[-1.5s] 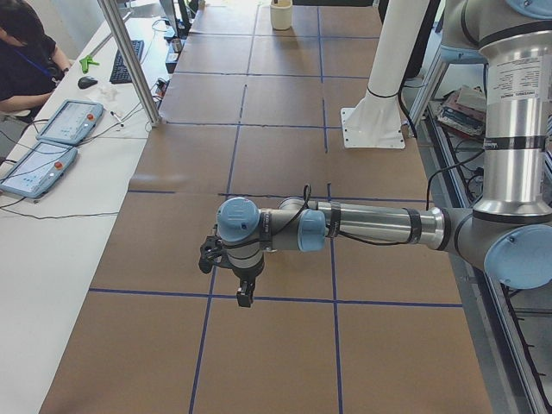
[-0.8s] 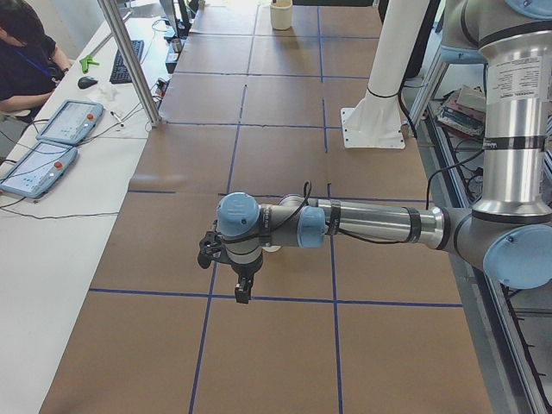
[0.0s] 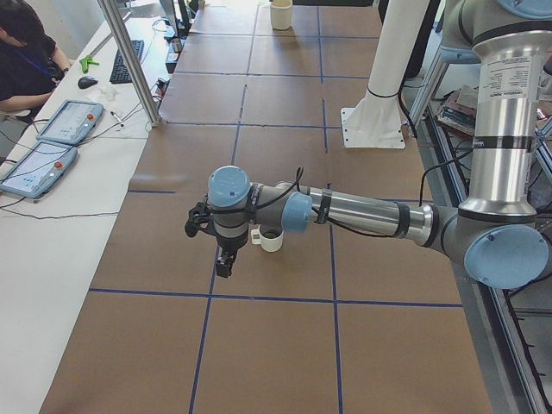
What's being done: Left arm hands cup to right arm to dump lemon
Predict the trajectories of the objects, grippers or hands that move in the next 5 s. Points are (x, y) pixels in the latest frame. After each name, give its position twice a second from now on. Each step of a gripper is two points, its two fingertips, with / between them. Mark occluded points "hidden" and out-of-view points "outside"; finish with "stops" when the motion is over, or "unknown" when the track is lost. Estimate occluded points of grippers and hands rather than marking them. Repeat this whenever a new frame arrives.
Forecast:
white mug: (269, 239) (269, 239) (269, 239) (268, 237) (267, 235) (262, 222) (251, 190) (239, 158) (236, 137) (238, 124) (241, 111)
robot's left gripper: (228, 273)/(240, 245) (251, 266)/(258, 240) (268, 252)/(271, 228) (274, 250)/(276, 229) (275, 243)/(275, 240) (264, 234)/(264, 233) (245, 199)/(245, 198) (236, 161)/(236, 160) (244, 132)/(244, 132) (243, 113)/(242, 112) (250, 105)/(249, 105)
robot's right gripper: (272, 6)/outside (272, 6)/outside (272, 6)/outside (272, 6)/outside (272, 6)/(271, 0) (270, 5)/outside (261, 9)/(256, 3) (252, 25)/(242, 19) (250, 43)/(238, 37) (253, 67)/(241, 60) (262, 84)/(250, 76)

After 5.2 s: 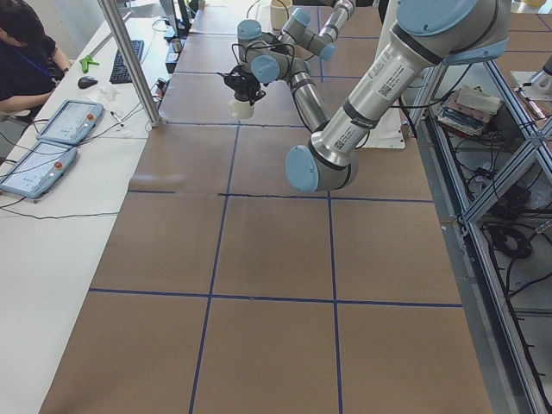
white mug: (241, 106) (248, 97) (252, 92) (254, 89) (256, 86) (257, 85) (257, 84) (258, 83) (261, 85) (256, 75) (250, 66)
robot's left gripper: (252, 105)/(251, 105) (260, 97)/(259, 96) (260, 86)/(259, 85) (260, 83)/(260, 83) (262, 84)/(262, 83) (266, 82)/(265, 82) (268, 80)/(267, 80) (268, 79)/(267, 79) (273, 82)/(264, 75) (268, 97)/(253, 83) (261, 129)/(251, 114)

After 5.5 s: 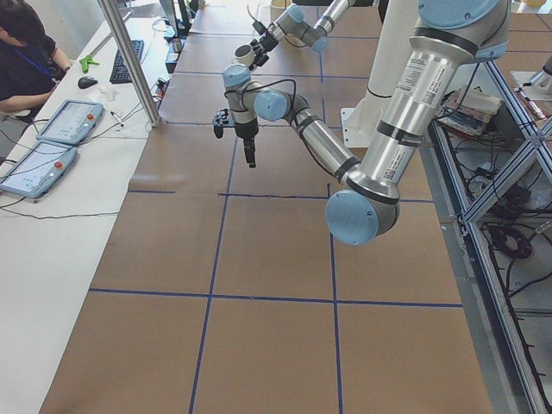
white mug: (245, 57) (258, 37) (269, 20) (276, 7) (276, 4) (277, 1) hidden hidden hidden hidden hidden
robot's left gripper: (253, 167)/(252, 150) (250, 186)/(253, 168) (251, 185)/(253, 167) (251, 185)/(253, 168) (250, 184)/(253, 166) stops
robot's right gripper: (250, 71)/(244, 63) (262, 51)/(257, 44) (273, 30)/(270, 26) (278, 15)/(276, 15) (275, 2)/(275, 10) outside/(275, 6) outside outside outside stops

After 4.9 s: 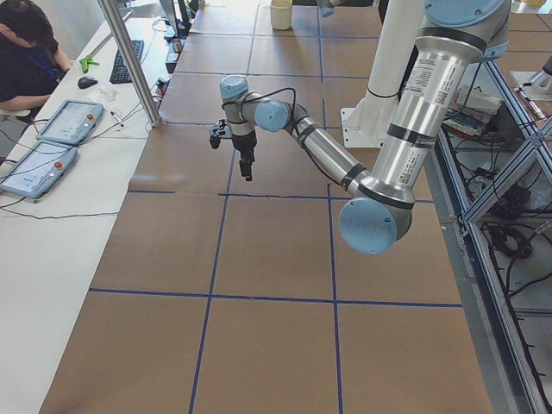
white mug: hidden hidden hidden hidden hidden (244, 3) hidden hidden hidden hidden (253, 98)
robot's left gripper: (249, 181)/(252, 163) (249, 181)/(252, 163) (250, 182)/(252, 164) (250, 181)/(252, 164) (249, 178)/(252, 161) (250, 165)/(254, 148) (254, 151)/(259, 134) (253, 129)/(255, 113) (249, 109)/(247, 92) (247, 105)/(242, 89) (255, 109)/(251, 94)
robot's right gripper: outside outside outside outside outside (244, 19)/(242, 15) (241, 52)/(235, 43) (239, 84)/(233, 73) (247, 100)/(242, 88) (255, 107)/(249, 95) (258, 109)/(252, 96)

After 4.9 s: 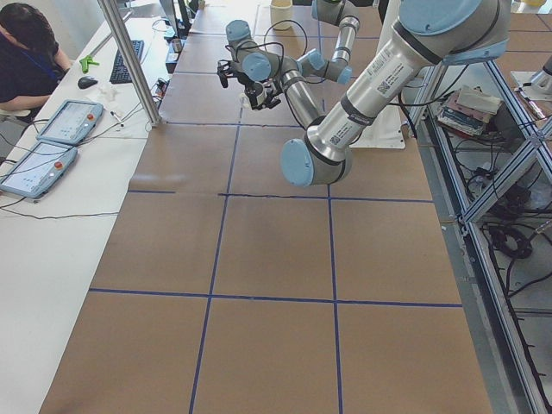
robot's left gripper: (254, 109)/(250, 94) (257, 109)/(253, 94) (258, 107)/(255, 96) (260, 106)/(258, 96) (260, 104)/(258, 99) stops

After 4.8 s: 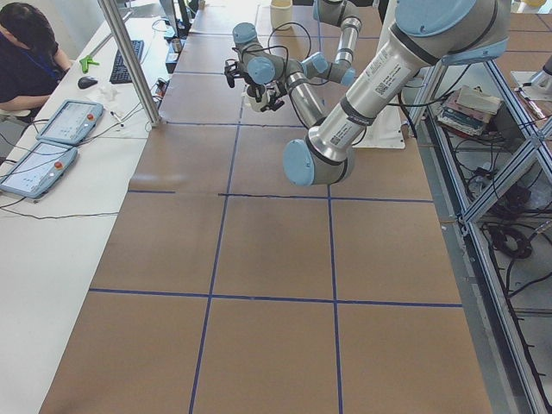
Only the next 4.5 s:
white mug: (256, 99) (256, 98) (256, 98) (253, 93) (248, 112) (242, 142) (241, 172) (251, 205) (255, 222) (254, 229)
robot's left gripper: (259, 102)/(259, 102) (259, 102)/(259, 102) (259, 101)/(258, 100) (256, 96)/(256, 95) (246, 101)/(246, 100) (230, 136)/(230, 135) (246, 177)/(246, 176) (259, 212)/(259, 211) (254, 233)/(254, 231) (252, 243)/(255, 223)
robot's right gripper: (262, 111)/(255, 96) (262, 111)/(256, 96) (263, 112)/(256, 97) (263, 112)/(257, 97) (262, 111)/(256, 97) (254, 108)/(247, 94) (239, 95)/(233, 83) (230, 61)/(227, 53) (231, 36)/(226, 29) (239, 30)/(234, 23)

